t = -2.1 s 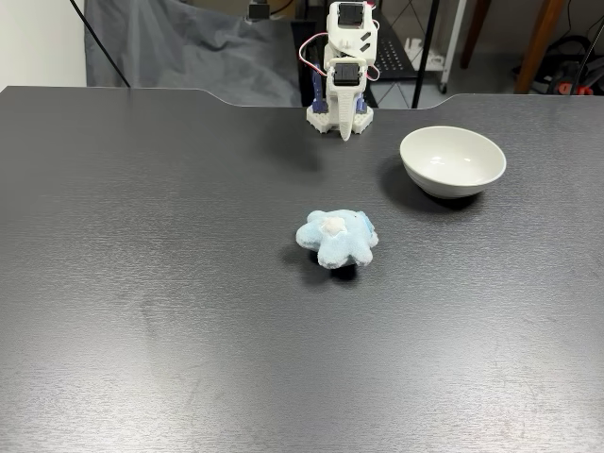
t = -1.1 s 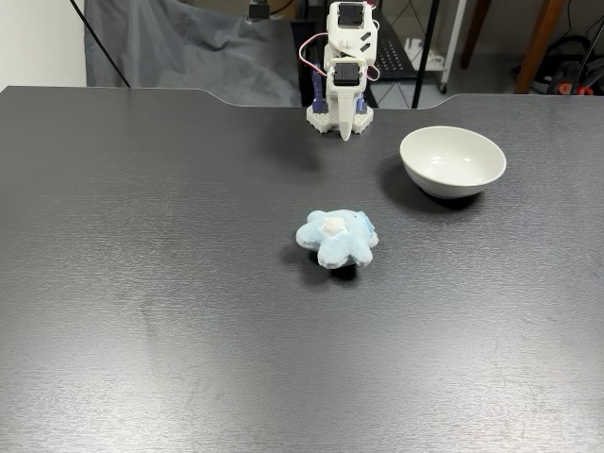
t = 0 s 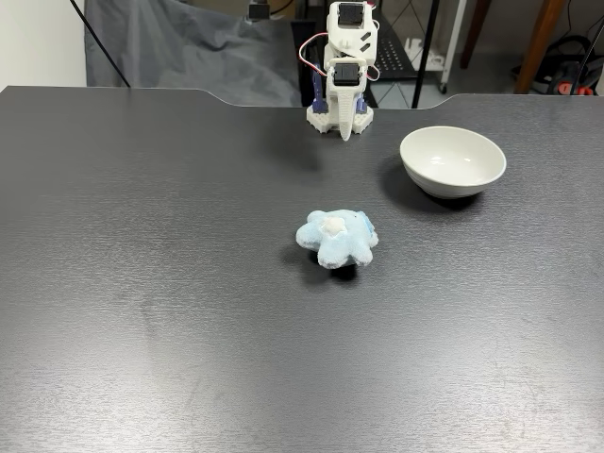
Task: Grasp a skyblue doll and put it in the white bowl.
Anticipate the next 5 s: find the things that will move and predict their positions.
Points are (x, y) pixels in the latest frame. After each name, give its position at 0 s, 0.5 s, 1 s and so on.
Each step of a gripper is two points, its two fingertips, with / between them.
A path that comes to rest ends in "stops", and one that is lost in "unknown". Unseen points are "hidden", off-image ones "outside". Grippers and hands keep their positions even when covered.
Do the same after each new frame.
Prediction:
gripper: (345, 141)/(345, 141) (345, 141)/(345, 141) (353, 70)/(353, 70) outside (362, 9)/(362, 8) (351, 156)/(351, 156) (347, 176)/(347, 177) (306, 185)/(305, 185) (302, 187)/(303, 198) (301, 183)/(315, 218) (328, 187)/(361, 218)

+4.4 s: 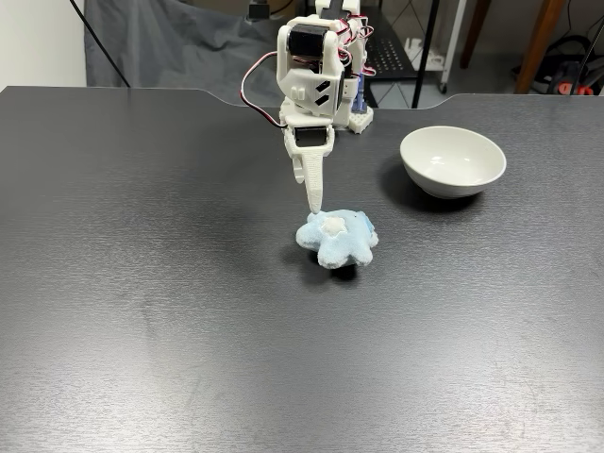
sky-blue plush doll: (338, 238) (338, 238) (338, 238) (336, 239) (334, 239) (330, 226) (324, 206) (376, 152) (469, 81) (477, 69) (468, 75)
gripper: (301, 183)/(315, 217) (324, 186)/(355, 218) (327, 204)/(358, 240) (326, 218)/(357, 253) (326, 224)/(357, 260) (325, 236)/(356, 271) (326, 243)/(336, 254) (335, 167)/(344, 174) (485, 93)/(507, 90) (474, 83)/(494, 80) (455, 97)/(473, 96)

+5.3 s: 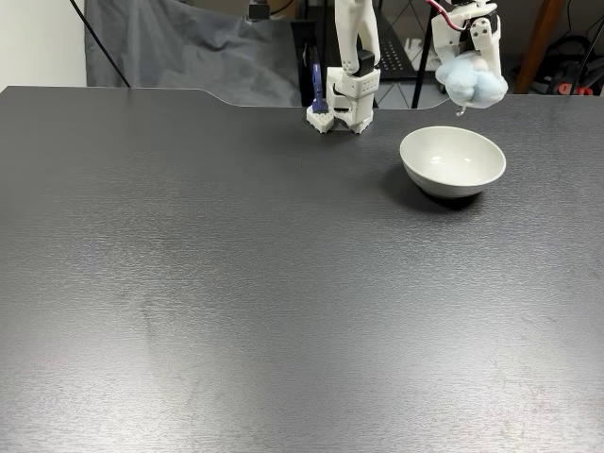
sky-blue plush doll: (472, 80) (473, 80) (485, 110) (466, 152) (451, 167) stops
gripper: (468, 99)/(487, 96) (467, 99)/(489, 97) (468, 98)/(514, 93) (468, 98)/(514, 92) (477, 4)/outside outside (355, 4)/(355, 3) (346, 104)/(346, 104) (345, 124)/(345, 123) (344, 141)/(344, 141) (344, 141)/(344, 141)

